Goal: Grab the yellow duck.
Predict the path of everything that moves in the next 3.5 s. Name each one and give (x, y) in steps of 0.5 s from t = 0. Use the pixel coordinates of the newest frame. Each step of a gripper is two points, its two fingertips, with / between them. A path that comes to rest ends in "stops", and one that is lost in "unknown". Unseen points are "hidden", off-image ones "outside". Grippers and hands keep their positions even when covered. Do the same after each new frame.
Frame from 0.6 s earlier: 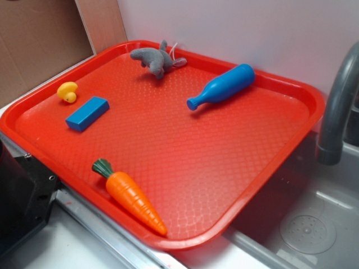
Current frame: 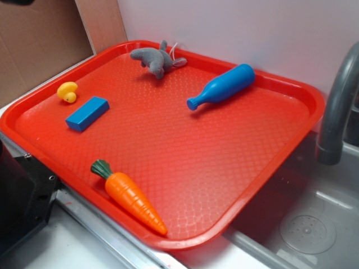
yellow rubber duck: (67, 91) (67, 91) (67, 91) (67, 91) (67, 92) (67, 92) (67, 75) (67, 41)
robot's right gripper: outside (13, 30)/(60, 15) (22, 61)/(62, 39) (41, 83)/(74, 61) (50, 95)/(82, 75) (52, 94)/(78, 80) (53, 84)/(78, 72) (60, 31)/(90, 24)

